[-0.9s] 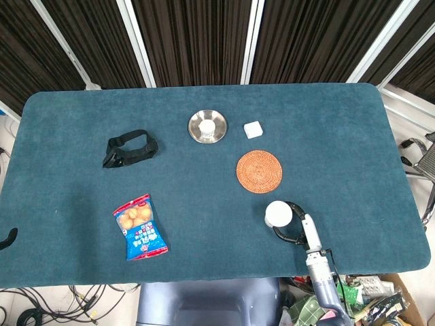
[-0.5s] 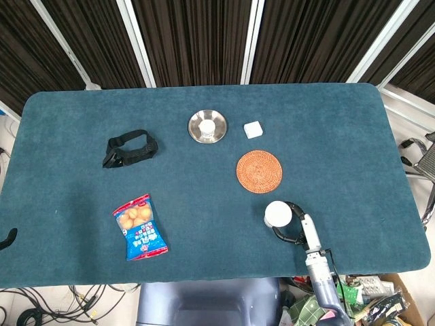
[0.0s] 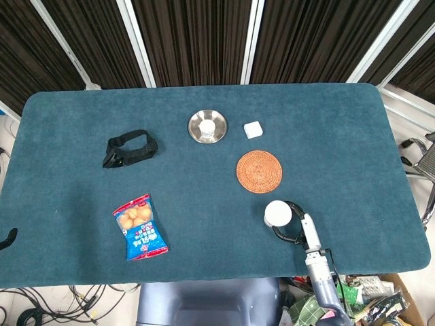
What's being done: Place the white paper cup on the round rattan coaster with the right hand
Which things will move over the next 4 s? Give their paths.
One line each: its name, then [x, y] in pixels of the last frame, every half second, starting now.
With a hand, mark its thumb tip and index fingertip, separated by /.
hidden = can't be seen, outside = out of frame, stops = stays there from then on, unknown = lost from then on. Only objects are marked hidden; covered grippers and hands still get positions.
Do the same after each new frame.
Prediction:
white paper cup: [277, 214] [277, 214] [273, 204] [264, 177] [262, 163] stops
right robot hand: [273, 226]/[281, 202] [273, 226]/[281, 202] [268, 217]/[277, 192] [262, 190]/[271, 164] [260, 175]/[268, 151] [259, 176]/[270, 152] [258, 184]/[270, 149] [282, 187]/[297, 144] [327, 205]/[345, 157]

